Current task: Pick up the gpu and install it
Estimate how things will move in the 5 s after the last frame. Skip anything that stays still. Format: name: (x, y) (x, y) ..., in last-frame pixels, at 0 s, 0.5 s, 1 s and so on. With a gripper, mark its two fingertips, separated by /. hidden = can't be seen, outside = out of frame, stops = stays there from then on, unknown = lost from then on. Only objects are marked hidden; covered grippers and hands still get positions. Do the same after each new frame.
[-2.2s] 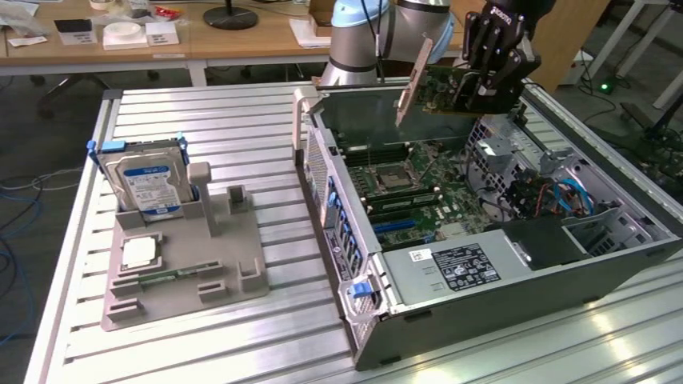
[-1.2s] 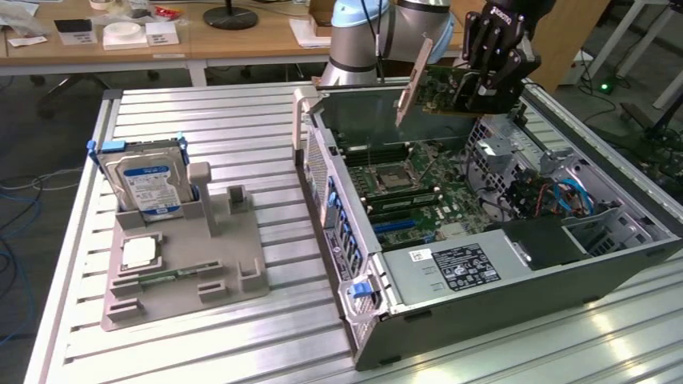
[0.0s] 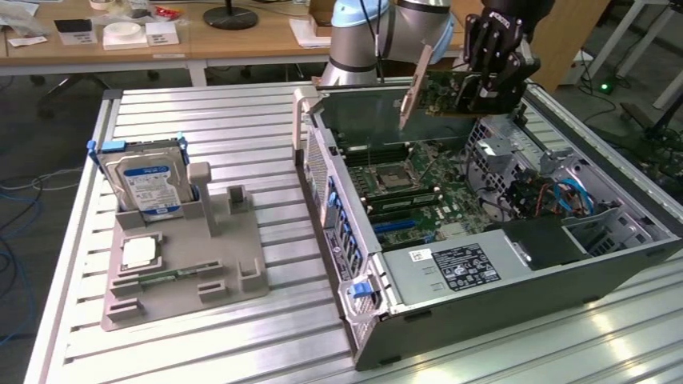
graphics card with metal bracket: (462, 92) (461, 94) (459, 97) (457, 99) (454, 98) (451, 99) (449, 101) (448, 104) (447, 106) (446, 108) (444, 111)
gripper: (470, 100)/(475, 108) (468, 102)/(474, 110) (466, 105)/(471, 113) (465, 106)/(470, 114) (461, 105)/(466, 113) (459, 106)/(464, 114) (457, 108)/(461, 117) (456, 110)/(461, 119) (455, 112)/(460, 120) (454, 115)/(459, 124) (453, 117)/(458, 126)

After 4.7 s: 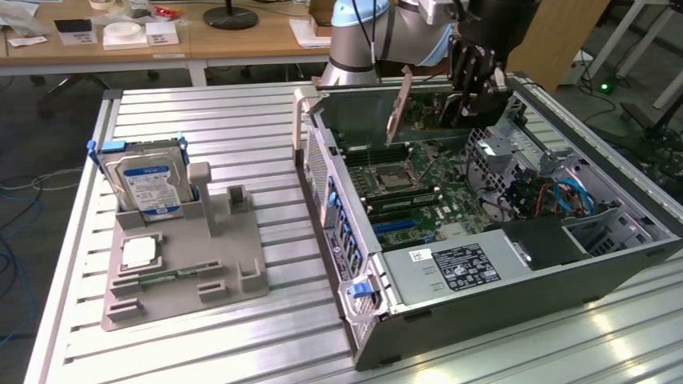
graphics card with metal bracket: (445, 110) (444, 112) (442, 114) (440, 116) (438, 118) (437, 121) (433, 124) (430, 129) (427, 134) (426, 137) (425, 140)
gripper: (453, 116)/(458, 124) (453, 118)/(457, 126) (451, 120)/(456, 128) (449, 120)/(455, 129) (449, 122)/(455, 130) (446, 124)/(452, 133) (441, 128)/(447, 137) (438, 133)/(443, 142) (434, 137)/(439, 146) (435, 141)/(440, 150) (434, 144)/(439, 153)

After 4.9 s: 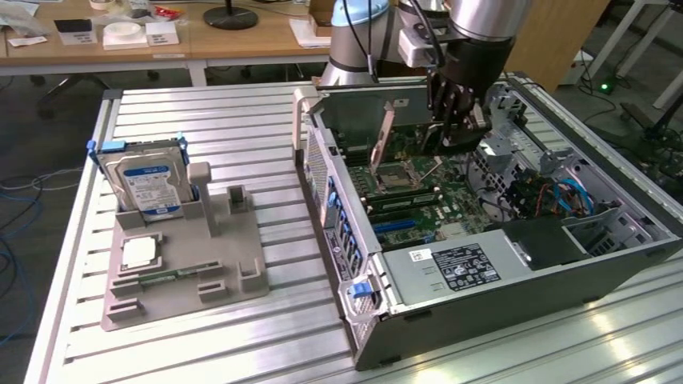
graphics card with metal bracket: (426, 139) (422, 145) (416, 149) (412, 155) (410, 159) (410, 163) (410, 166) (410, 169) (409, 172) stops
gripper: (435, 144)/(440, 152) (429, 148)/(434, 157) (425, 153)/(429, 162) (422, 157)/(426, 166) (417, 162)/(422, 171) (418, 167)/(422, 176) (418, 169)/(422, 178) (417, 173)/(421, 182) (416, 178)/(421, 187) stops

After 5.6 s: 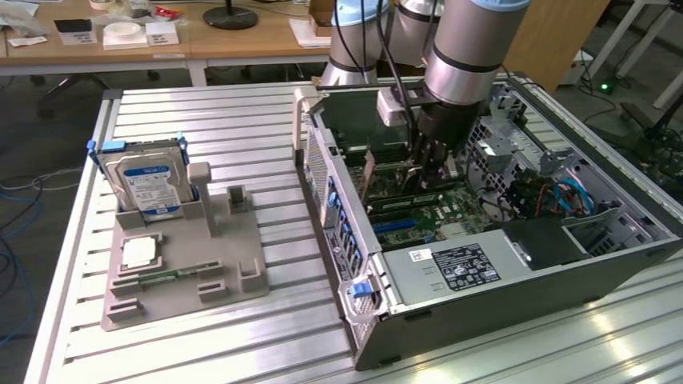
graphics card with metal bracket: (409, 177) (408, 179) (408, 181) (407, 184) (406, 187) (405, 190) (404, 193) (403, 196) (402, 198) stops
gripper: (415, 183)/(419, 192) (416, 185)/(420, 194) (414, 186)/(419, 195) (414, 188)/(418, 198) (412, 191)/(416, 200) (412, 194)/(416, 203) (410, 196)/(415, 205) (410, 199)/(414, 208) (408, 201)/(412, 210) stops

